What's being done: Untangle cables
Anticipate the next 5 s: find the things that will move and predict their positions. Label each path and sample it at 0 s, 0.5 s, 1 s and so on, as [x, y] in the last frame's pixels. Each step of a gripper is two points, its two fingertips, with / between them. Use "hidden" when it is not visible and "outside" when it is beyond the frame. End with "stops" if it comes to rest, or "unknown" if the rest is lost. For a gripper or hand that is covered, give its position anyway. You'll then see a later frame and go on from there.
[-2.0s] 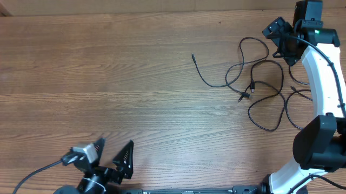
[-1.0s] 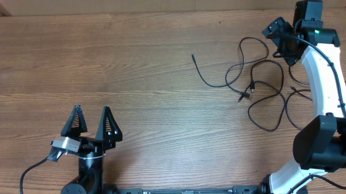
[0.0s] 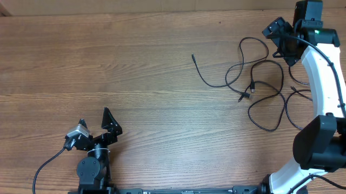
robot's right gripper: [267, 33]/[284, 53] [267, 33]/[284, 53] [267, 33]/[284, 53] [267, 33]/[284, 53] [265, 33]/[283, 53] [268, 22]/[285, 42] [268, 21]/[285, 41] [269, 19]/[287, 39] [283, 12]/[310, 27] [313, 9]/outside [281, 45]/[322, 40]

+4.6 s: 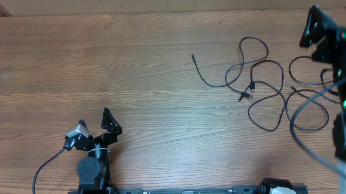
robot's right gripper: [314, 13]/outside [274, 53]/[312, 46] [263, 77]/[298, 69] [260, 93]/[294, 85] [257, 103]/[290, 95] [248, 110]/[276, 105] stops

